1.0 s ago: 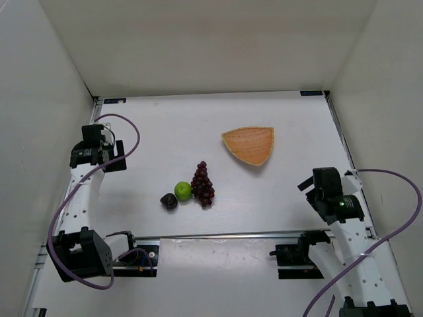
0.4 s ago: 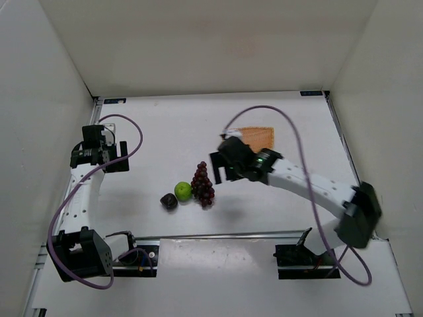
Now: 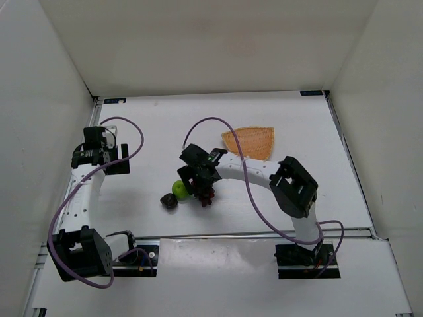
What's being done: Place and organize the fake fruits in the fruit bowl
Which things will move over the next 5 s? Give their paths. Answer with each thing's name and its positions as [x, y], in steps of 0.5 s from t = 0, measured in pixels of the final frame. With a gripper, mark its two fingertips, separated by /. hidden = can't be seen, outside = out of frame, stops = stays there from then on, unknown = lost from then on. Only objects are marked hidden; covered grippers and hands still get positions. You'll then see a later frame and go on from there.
dark red grape bunch: [204, 185] [205, 185] [245, 136] [256, 144] stops
green round fruit: [181, 190] [181, 190] [181, 190] [182, 186] [185, 177] [213, 143] [233, 135] [245, 135] stops
dark purple round fruit: [169, 201] [169, 201] [169, 201] [169, 201] [169, 201] [169, 201] [169, 201] [169, 201] [169, 201] [170, 199] [192, 174]
robot's left gripper: [101, 172]/[125, 170] [106, 173]/[129, 173] [132, 177]/[152, 184] [170, 176]/[184, 189] [175, 184]/[184, 194] [208, 139]/[217, 150] [225, 132]/[235, 143] [216, 116]/[232, 130] [121, 132]/[143, 135] [103, 154]/[126, 153] [105, 155]/[128, 154]
robot's right gripper: [192, 191]/[211, 181] [204, 183]/[206, 182] [244, 135]/[249, 135] [255, 141]/[269, 147] [254, 126]/[272, 134] [262, 136]/[279, 147] [273, 138]/[290, 150] [258, 148]/[279, 152] [166, 196]/[180, 180] [164, 206]/[171, 198] [190, 159]/[202, 155]

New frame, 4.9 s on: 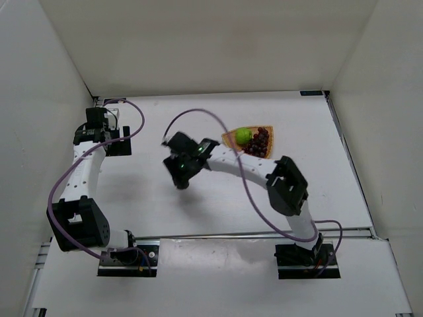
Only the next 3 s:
dark purple round fruit: [181, 182] [225, 151] [237, 143] stops
robot's right gripper: [176, 182]/[186, 176] [232, 141]/[244, 141] [233, 143]/[245, 144] [232, 141]/[252, 143] [282, 122]/[305, 134] [306, 170]/[320, 190] [305, 170]/[320, 189]

